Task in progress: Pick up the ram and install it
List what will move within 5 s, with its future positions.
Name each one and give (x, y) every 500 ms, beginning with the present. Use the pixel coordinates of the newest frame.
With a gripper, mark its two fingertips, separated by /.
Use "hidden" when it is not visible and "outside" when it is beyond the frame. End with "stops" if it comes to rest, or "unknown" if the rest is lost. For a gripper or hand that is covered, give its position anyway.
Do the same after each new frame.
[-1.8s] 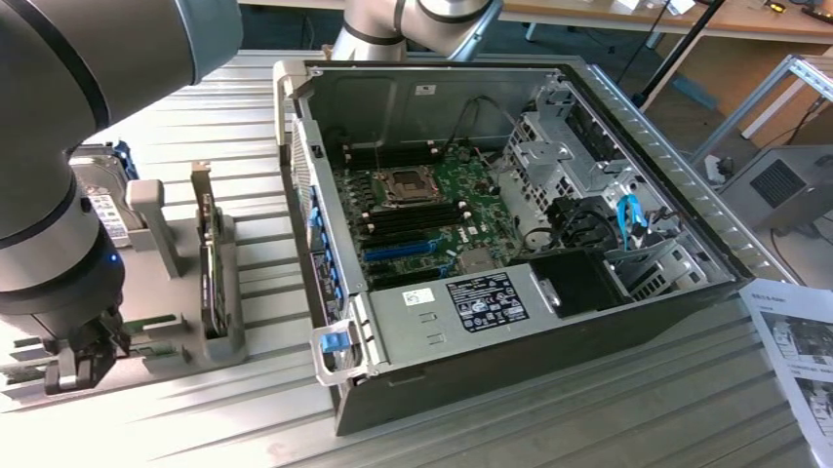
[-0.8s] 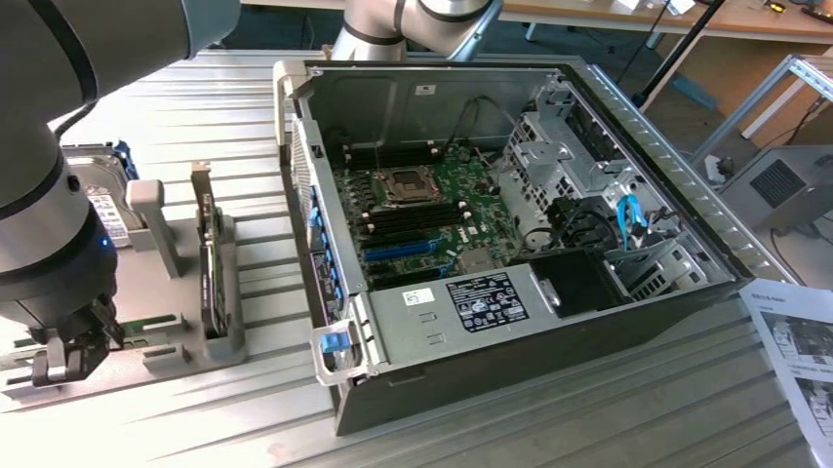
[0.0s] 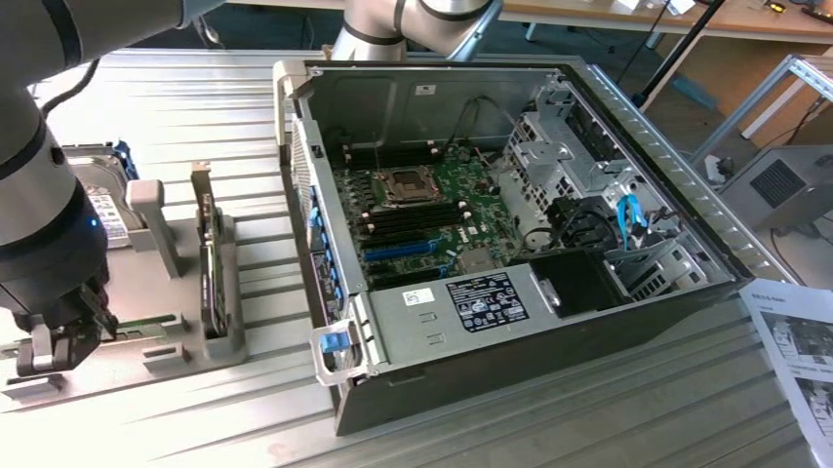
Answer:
green RAM stick: (73, 344) (68, 339) (64, 335) (61, 331) (57, 327) (54, 323) (48, 317) (42, 309) (36, 302) (30, 295) (25, 288)
gripper: (110, 335)/(110, 337) (106, 329)/(106, 332) (103, 325)/(103, 328) (100, 321)/(99, 323) (97, 317)/(97, 320) (94, 313)/(93, 316) (89, 307)/(89, 310) (84, 301)/(84, 304) (78, 293)/(78, 296) (72, 286)/(72, 288) (67, 278)/(66, 281)

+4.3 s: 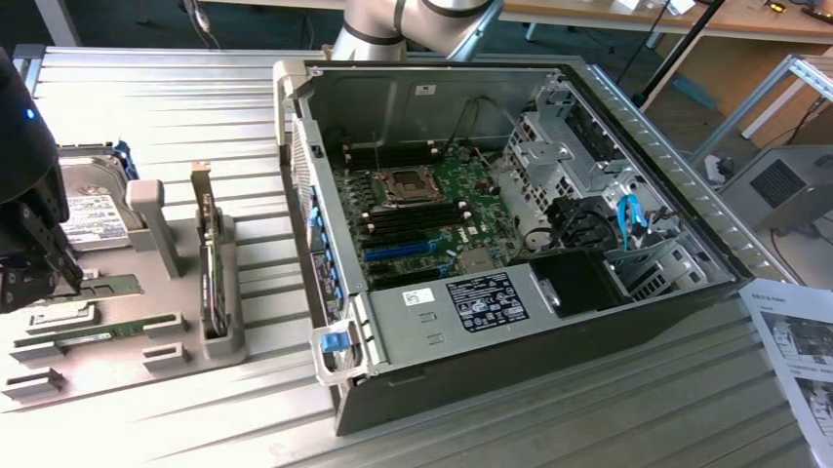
green RAM stick: (33, 298) (27, 291) (22, 284) (17, 277) (11, 270) (12, 269) (14, 269) (16, 268) (18, 268) (28, 266) (43, 264)
gripper: (74, 289)/(74, 291) (69, 282)/(69, 284) (63, 274)/(63, 277) (58, 268)/(58, 271) (52, 261)/(52, 263) (52, 260)/(51, 263) (53, 260)/(53, 262) (55, 259)/(54, 262) (60, 259)/(60, 261) (75, 257)/(74, 259) (93, 254)/(92, 257)

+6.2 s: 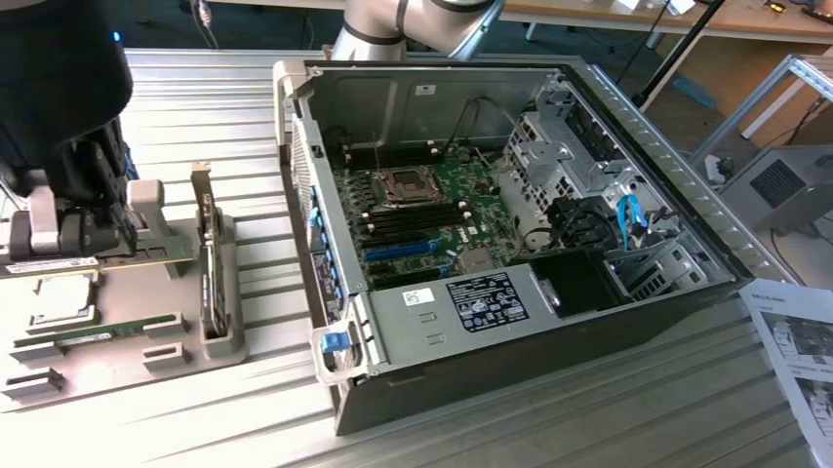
green RAM stick: (77, 259) (102, 255) (121, 252) (139, 250) (158, 247) (180, 245) (201, 242) (217, 241) (241, 238) (267, 235) (295, 232)
gripper: (135, 248)/(135, 251) (157, 245)/(157, 248) (176, 243)/(176, 245) (199, 239)/(199, 242) (214, 237)/(214, 240) (235, 234)/(235, 237) (249, 232)/(249, 235) (262, 231)/(263, 233) (285, 227)/(285, 230) (310, 224)/(310, 226) (334, 221)/(334, 223)

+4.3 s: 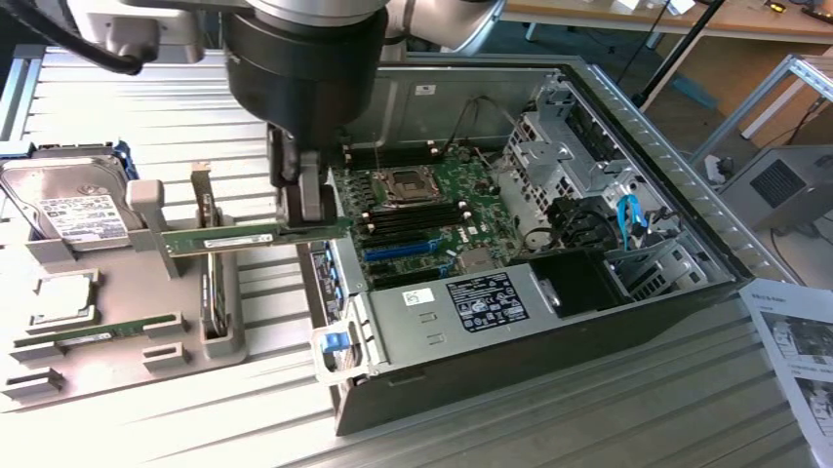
green RAM stick: (256, 237) (284, 233) (311, 230) (335, 227) (353, 224) (369, 222) (385, 220) (401, 217) (417, 215) (432, 213) (445, 211)
gripper: (300, 225)/(300, 228) (327, 222)/(328, 224) (350, 218)/(351, 220) (372, 215)/(373, 217) (387, 213)/(388, 215) (402, 211)/(403, 213) (418, 209)/(419, 211) (433, 207)/(434, 209) (447, 205)/(448, 207) (462, 203)/(463, 205) (476, 201)/(477, 203)

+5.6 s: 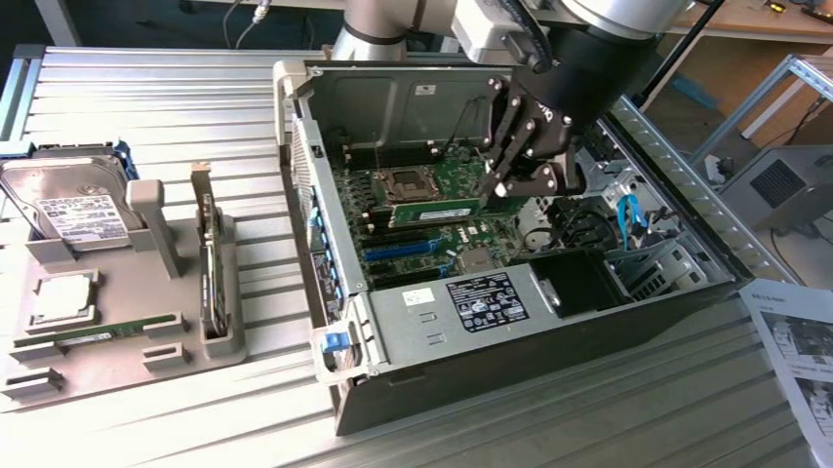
green RAM stick: (459, 209) (475, 207) (476, 207) (476, 206) (475, 204) (473, 200) (471, 195) (469, 191) (467, 187) (465, 182) (462, 176)
gripper: (495, 198)/(495, 200) (505, 197)/(506, 199) (505, 197)/(506, 199) (505, 196)/(506, 198) (503, 193)/(504, 195) (500, 189)/(501, 191) (498, 185)/(499, 187) (496, 182)/(497, 183) (493, 177)/(494, 178) (490, 172)/(491, 174) (487, 167)/(488, 168)

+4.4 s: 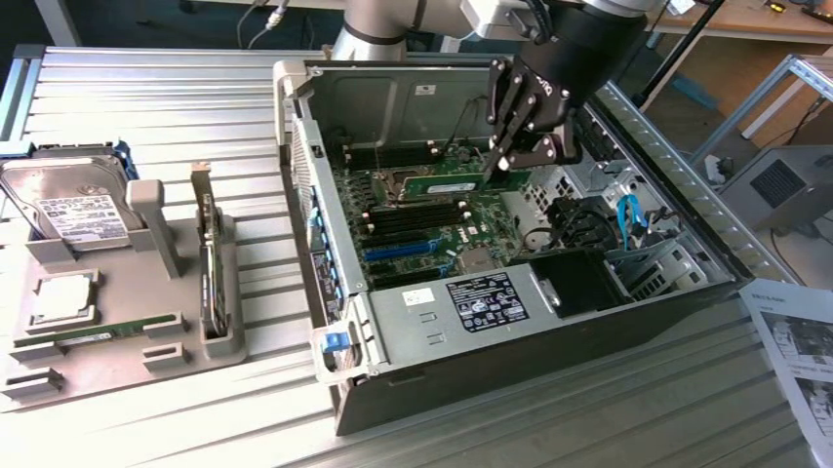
green RAM stick: (466, 183) (463, 177) (459, 172) (457, 167) (455, 163) (453, 160) (451, 157) stops
gripper: (491, 173)/(492, 175) (488, 168)/(489, 170) (484, 162)/(485, 164) (481, 158)/(482, 159) (479, 154)/(480, 156) (477, 151)/(478, 153) (476, 149)/(476, 151) stops

